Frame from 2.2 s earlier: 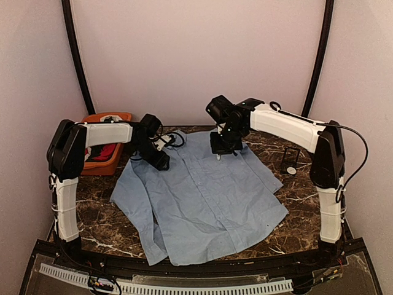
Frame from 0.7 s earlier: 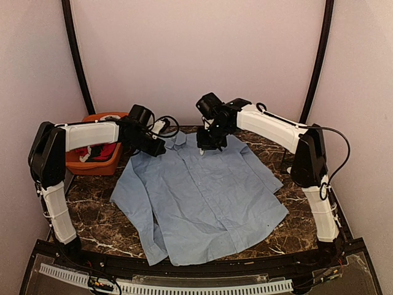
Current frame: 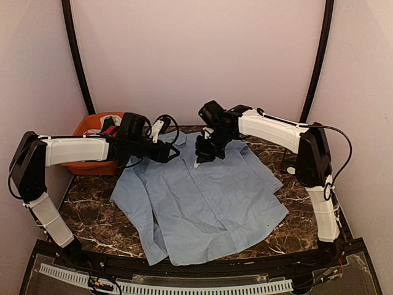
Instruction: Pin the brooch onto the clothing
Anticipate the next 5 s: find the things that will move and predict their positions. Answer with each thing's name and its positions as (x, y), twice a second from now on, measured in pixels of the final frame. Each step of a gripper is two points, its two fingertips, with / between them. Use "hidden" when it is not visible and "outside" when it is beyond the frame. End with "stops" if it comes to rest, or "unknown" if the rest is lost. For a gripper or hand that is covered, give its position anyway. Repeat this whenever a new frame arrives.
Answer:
round brooch: (196, 164) (197, 158) (195, 162) (194, 160) (193, 159) (191, 158) (188, 154) (190, 159) (190, 165) stops
robot's left gripper: (169, 150)/(179, 154) (173, 155)/(185, 167) (179, 149)/(190, 165) (185, 156)/(189, 167) (186, 159)/(189, 167) (187, 161)/(188, 163) (183, 159)/(183, 160) (186, 157)/(186, 157) (185, 167)/(186, 167) stops
robot's right gripper: (199, 161)/(200, 161) (200, 155)/(201, 155) (199, 159)/(199, 159) (196, 160)/(197, 160) (194, 160)/(194, 161) (192, 157)/(195, 163) (204, 153)/(213, 162) (209, 149)/(212, 143) (197, 160)/(196, 151) (192, 169)/(191, 163) (192, 168)/(191, 162)

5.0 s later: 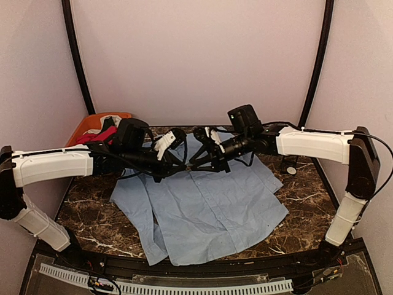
round brooch: (190, 167) (190, 168) (190, 167) (190, 168) (200, 148) (199, 142) (190, 145) (187, 147) (189, 146) (195, 135) (199, 133)
robot's left gripper: (185, 167)/(185, 168) (185, 169)/(185, 169) (185, 168)/(185, 169) (185, 167)/(185, 168) (159, 142)/(172, 156) (147, 143)/(160, 153) (151, 154)/(162, 164) (154, 167)/(165, 176) (160, 167)/(166, 172) (160, 166)/(164, 169) (158, 158)/(167, 164)
robot's right gripper: (192, 168)/(191, 162) (193, 164)/(193, 158) (193, 170)/(192, 165) (192, 167)/(192, 167) (201, 155)/(201, 155) (199, 139)/(199, 139) (195, 147)/(195, 147) (190, 148)/(190, 149) (192, 152)/(192, 153) (201, 134)/(200, 134) (204, 140)/(204, 140)

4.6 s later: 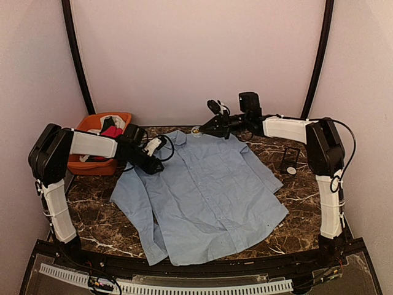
round brooch: (196, 131) (199, 134) (201, 136) (195, 145) (185, 159) (182, 158) (180, 150) (181, 144) (182, 138) (181, 132) (181, 127)
blue shirt: (198, 195) (198, 195) (199, 195) (203, 198) (208, 202) (209, 203) stops
robot's left gripper: (156, 163)/(163, 169) (159, 162)/(167, 168) (163, 166)/(167, 169) (168, 171)/(168, 171) (173, 154)/(173, 154) stops
robot's right gripper: (200, 131)/(200, 131) (204, 139)/(204, 139) (205, 136)/(205, 136) (205, 138)/(205, 138) (188, 159)/(187, 159) (184, 158)/(184, 158) (183, 149)/(183, 149) (188, 132)/(188, 132) (184, 140)/(184, 140) (186, 150)/(186, 150) (185, 127)/(184, 127)

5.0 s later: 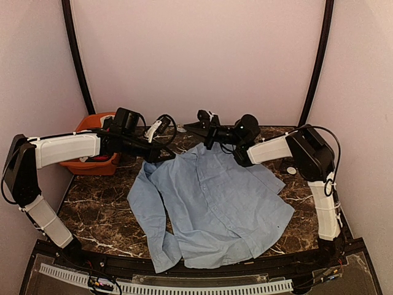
round brooch: (181, 128) (182, 136) (182, 144) (180, 151) (176, 156) (177, 151) (177, 140) (183, 141) (189, 143) (191, 143) (191, 147)
robot's left gripper: (174, 157)/(175, 157) (174, 156)/(174, 156) (175, 156)/(175, 156) (175, 156)/(175, 157) (175, 156)/(176, 156) (173, 153)/(174, 153) (172, 152)/(172, 152) (172, 151)/(172, 151) (165, 163)/(172, 165) (167, 131)/(175, 132) (176, 135)/(181, 133)
robot's right gripper: (184, 128)/(184, 128) (172, 149)/(172, 149) (185, 149)/(185, 149) (181, 151)/(181, 152) (178, 156)/(178, 157) (183, 152)/(183, 152) (178, 137)/(178, 137) (177, 144)/(177, 144) (193, 141)/(193, 142) (193, 141)/(193, 142) (194, 146)/(194, 146)

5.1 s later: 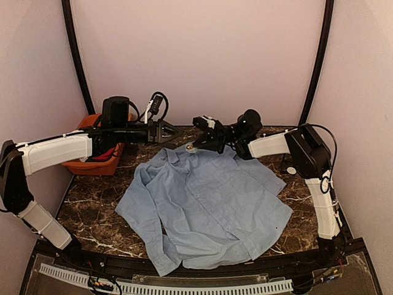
round brooch: (191, 147) (191, 144) (191, 144) (191, 144) (191, 146) (191, 146) (191, 147) (191, 147) (192, 148) (191, 148) (180, 141)
robot's left gripper: (177, 136)/(182, 133) (183, 146)/(188, 143) (188, 144)/(190, 142) (190, 148)/(192, 146) (190, 147)/(192, 146) (189, 148)/(191, 146) (187, 147)/(188, 145) (188, 147)/(189, 145) (188, 148)/(189, 147) (188, 147)/(189, 147) (174, 137)/(174, 136)
robot's right gripper: (194, 146)/(194, 146) (193, 143)/(193, 143) (194, 143)/(193, 143) (193, 143)/(193, 143) (193, 144)/(193, 144) (193, 145)/(193, 145) (194, 146)/(193, 146) (194, 146)/(194, 146) (194, 146)/(194, 147) (196, 137)/(194, 155) (209, 116)/(209, 132)

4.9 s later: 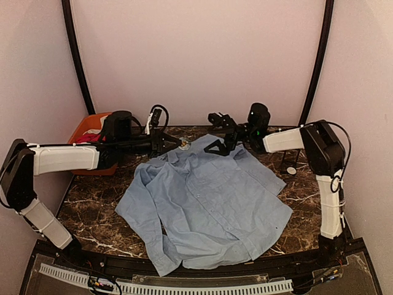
round brooch: (184, 144) (168, 133) (174, 133) (178, 134) (179, 134) (179, 135) (179, 135) (179, 137) (181, 137) (184, 135) (184, 149)
robot's left gripper: (180, 143)/(180, 143) (164, 134)/(165, 133) (170, 132)/(170, 131) (174, 136)/(174, 135) (174, 135)/(175, 134) (176, 136)/(176, 135) (176, 136)/(176, 136) (174, 140)/(176, 133) (140, 135)/(146, 128) (143, 172)/(155, 170) (153, 180)/(166, 182)
robot's right gripper: (209, 131)/(206, 150) (217, 120)/(218, 127) (194, 135)/(194, 142) (187, 126)/(186, 131) (186, 131)/(186, 135) (184, 133)/(184, 135) (184, 135)/(183, 136) (183, 137)/(183, 137) (192, 136)/(192, 137) (189, 132)/(189, 132) (184, 153)/(184, 153)

